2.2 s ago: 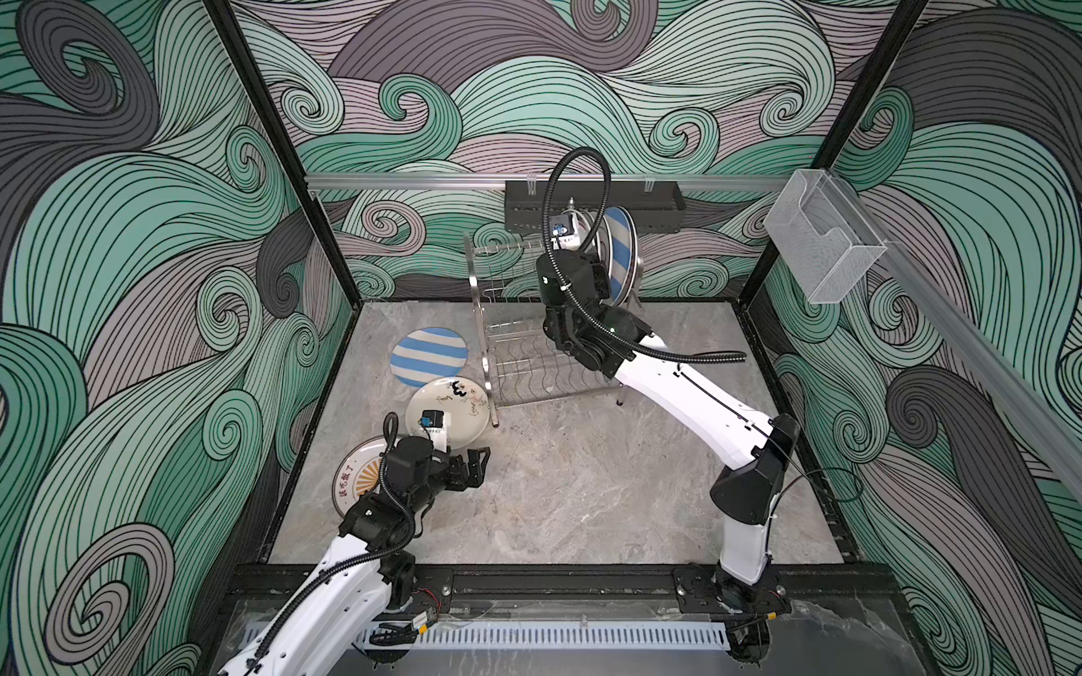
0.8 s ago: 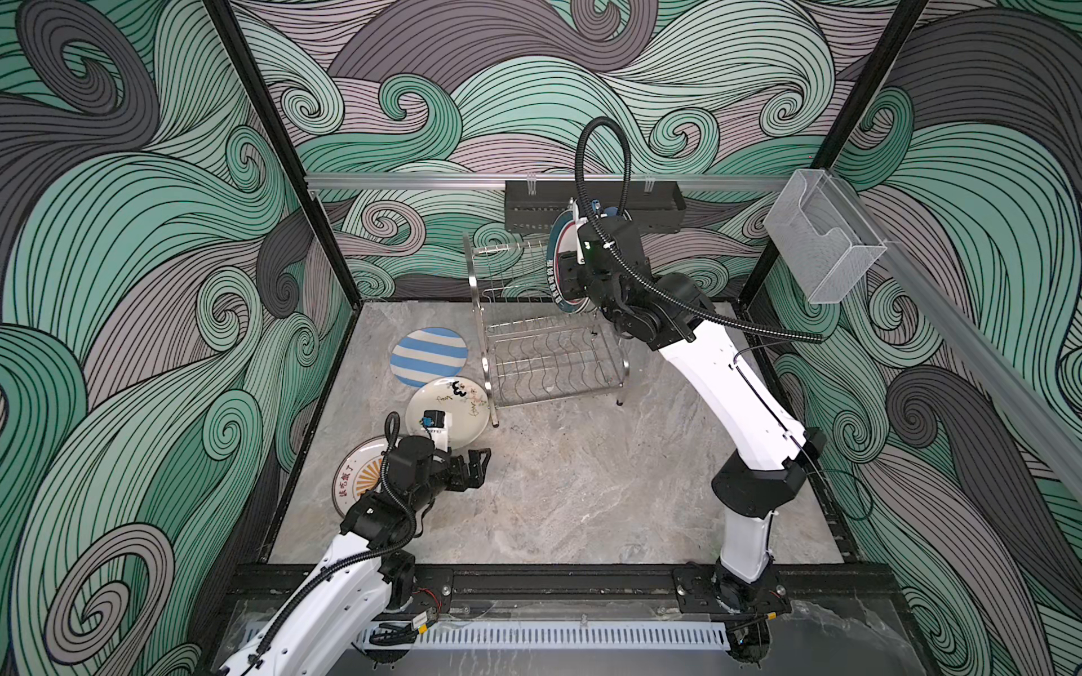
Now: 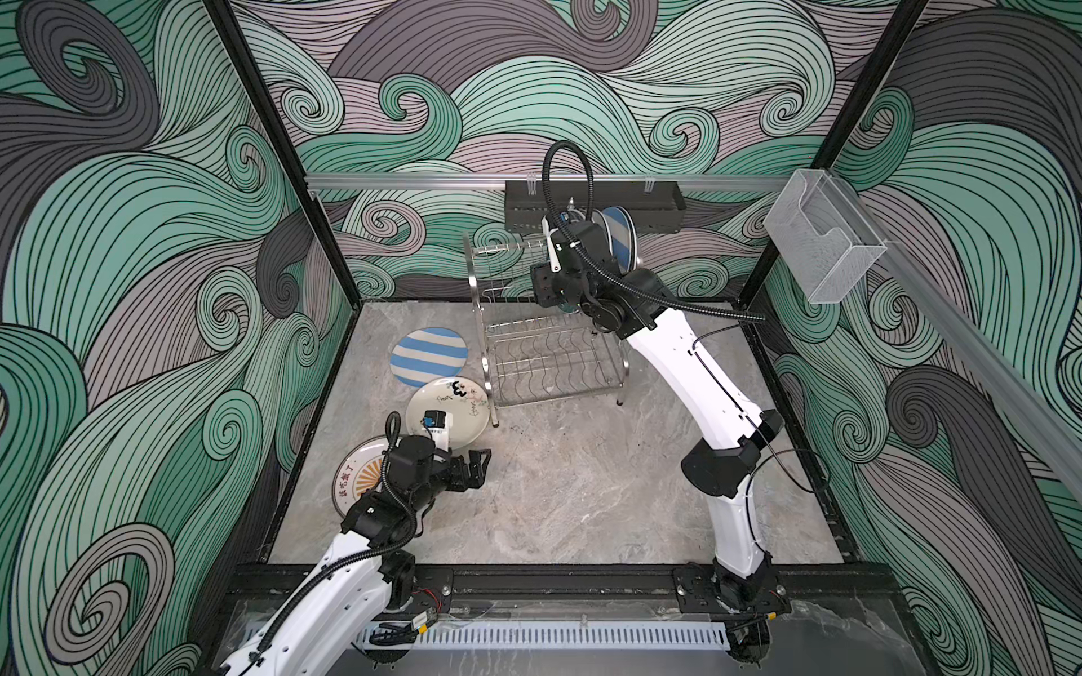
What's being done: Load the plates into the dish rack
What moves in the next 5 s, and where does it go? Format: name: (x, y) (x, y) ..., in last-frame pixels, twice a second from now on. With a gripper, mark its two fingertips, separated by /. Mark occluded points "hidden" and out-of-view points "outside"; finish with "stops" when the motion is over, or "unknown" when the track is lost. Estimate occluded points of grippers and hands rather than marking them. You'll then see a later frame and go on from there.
robot's right gripper: (534, 274)/(562, 268) (547, 261)/(579, 254) (559, 241)/(594, 234) (571, 245)/(606, 238) (571, 242)/(607, 234) (575, 244)/(610, 237) (566, 256)/(600, 247) (559, 258)/(586, 251) (563, 259)/(582, 253) (574, 253)/(583, 250) (562, 259)/(580, 253)

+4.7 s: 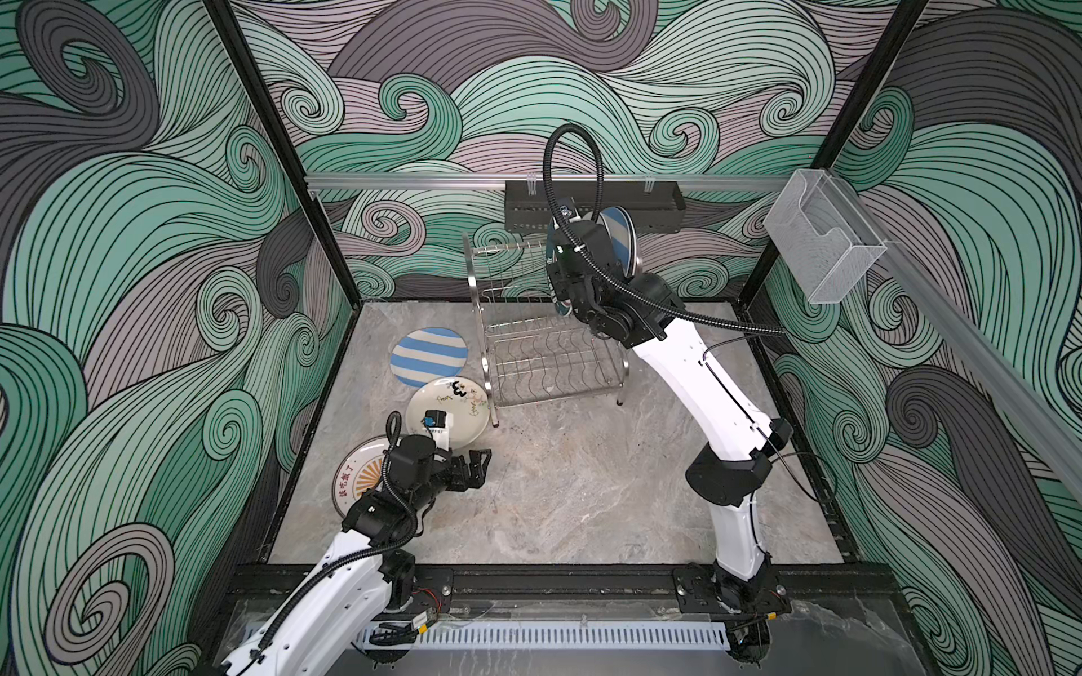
orange sunburst plate: (377, 478) (377, 478) (377, 478) (377, 478) (377, 479) (379, 480) (386, 485) (429, 497) (462, 497) (470, 493) (470, 492)
robot's left gripper: (453, 449)/(489, 452) (453, 448)/(489, 452) (432, 454)/(471, 449) (418, 452)/(459, 440) (414, 462)/(454, 446) (416, 477)/(454, 458) (431, 474)/(467, 456) (461, 466)/(493, 451) (503, 455)/(534, 450) (450, 440)/(488, 430) (420, 481)/(455, 459)
robot's right gripper: (572, 254)/(581, 250) (561, 261)/(587, 252) (571, 260)/(615, 245) (622, 405)/(656, 387) (622, 461)/(648, 447) (616, 465)/(641, 452) (609, 463)/(635, 452) (596, 466)/(623, 455) (584, 483)/(609, 474) (563, 499)/(587, 488) (534, 494)/(556, 482)

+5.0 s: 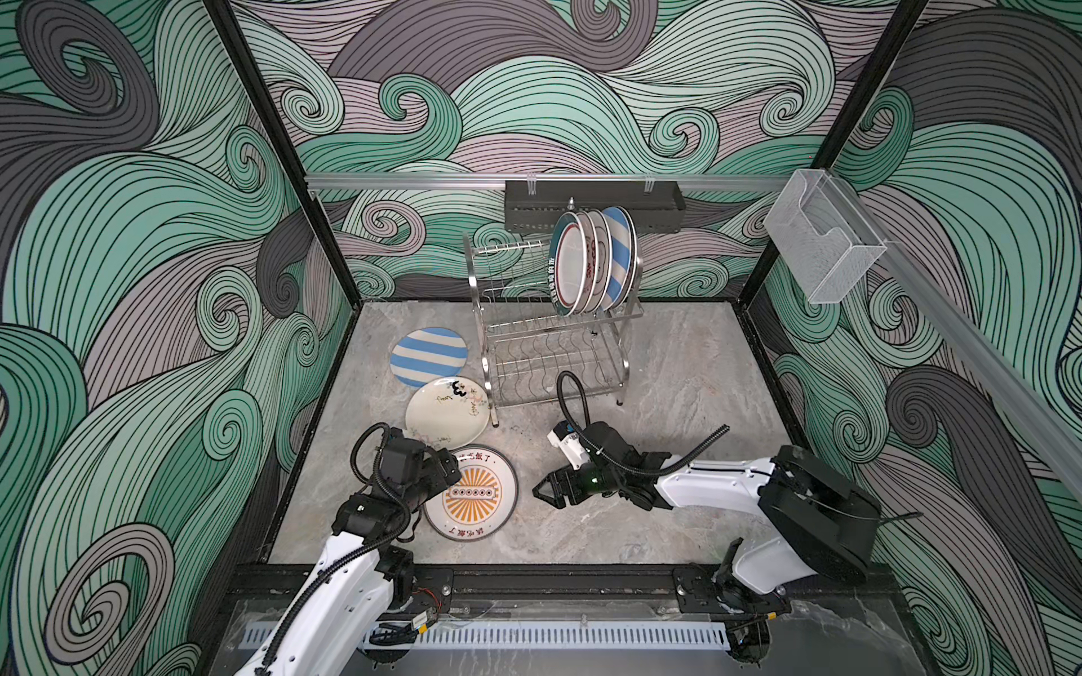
orange sunburst plate: (470, 492) (478, 492) (485, 491) (490, 490) (495, 488) (536, 438) (551, 355) (551, 275) (549, 248) stops
robot's left gripper: (420, 480)/(455, 459) (434, 490)/(466, 469) (441, 487)/(471, 469) (446, 485)/(477, 470) (451, 478)/(482, 467) (444, 449)/(477, 438) (441, 435)/(476, 427) (443, 438)/(478, 436) stops
robot's right gripper: (534, 494)/(556, 482) (510, 493)/(530, 483) (506, 489)/(521, 483) (516, 483)/(523, 481) (521, 477)/(523, 476) (574, 441)/(576, 441) (585, 361)/(588, 360) (591, 268)/(595, 268) (572, 253)/(576, 253) stops

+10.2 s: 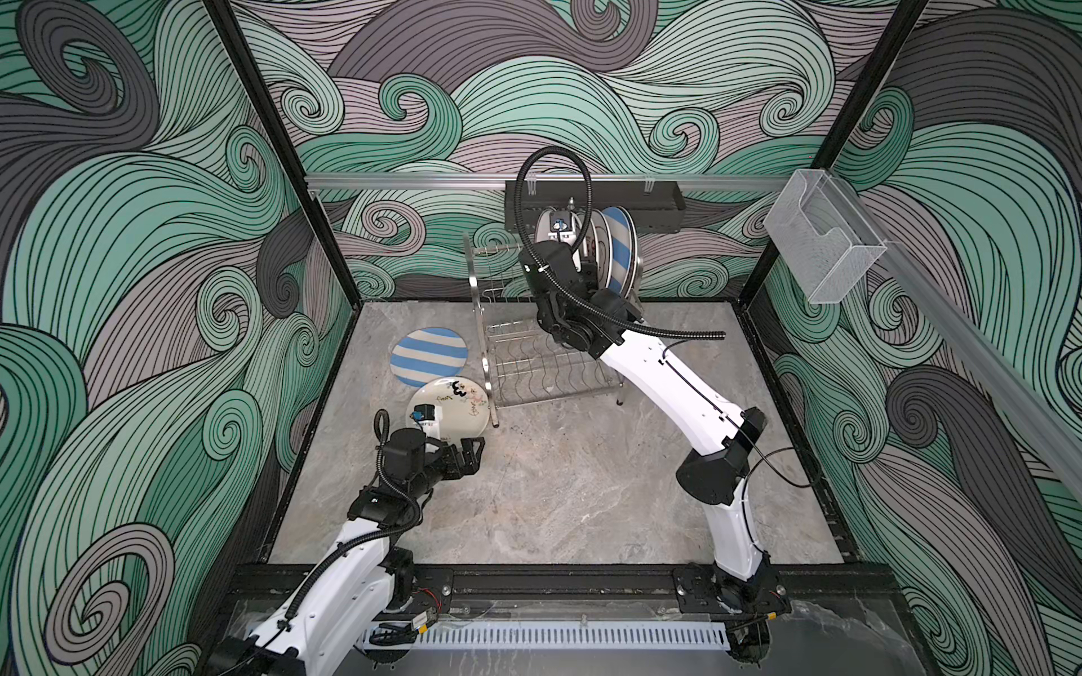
robot's left gripper: (448, 442)/(482, 440) (448, 442)/(482, 440) (449, 442)/(483, 440) (449, 443)/(483, 441) (435, 438)/(471, 431) (434, 427)/(472, 418) (440, 421)/(477, 413) (440, 429)/(476, 420) (443, 442)/(479, 431) (439, 421)/(476, 411) (447, 425)/(483, 416)
robot's right gripper: (575, 256)/(577, 255) (574, 254)/(576, 254) (564, 256)/(581, 255) (556, 260)/(585, 256) (624, 281)/(665, 275) (653, 405)/(686, 398) (653, 442)/(683, 436) (643, 445)/(674, 438) (634, 444)/(665, 437) stops

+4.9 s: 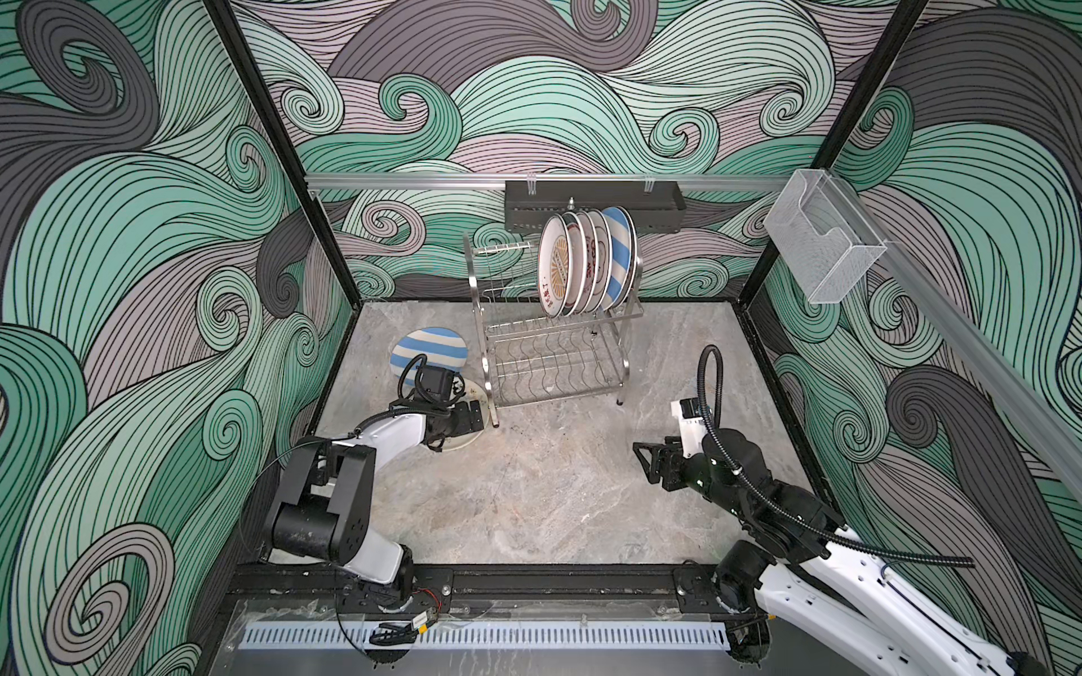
cream floral plate: (448, 412) (448, 412) (449, 419) (464, 452) (477, 472) (484, 473) (485, 473) (494, 472) (498, 471) (503, 467) (514, 461)
robot's left gripper: (444, 426)/(480, 417) (455, 431)/(489, 421) (460, 446)/(493, 435) (492, 457)/(525, 450) (507, 458)/(543, 456) (436, 463)/(473, 449) (444, 471)/(481, 457) (455, 472)/(489, 459) (459, 472)/(492, 461) (462, 474)/(496, 465) (460, 456)/(495, 450)
robot's right gripper: (634, 446)/(664, 441) (633, 450)/(662, 445) (630, 452)/(660, 447) (628, 453)/(658, 449) (598, 471)/(622, 465) (550, 481)/(571, 475) (524, 478)/(544, 472) (517, 472)/(533, 470) (524, 469)/(533, 470) (527, 462)/(529, 462) (553, 455)/(555, 455)

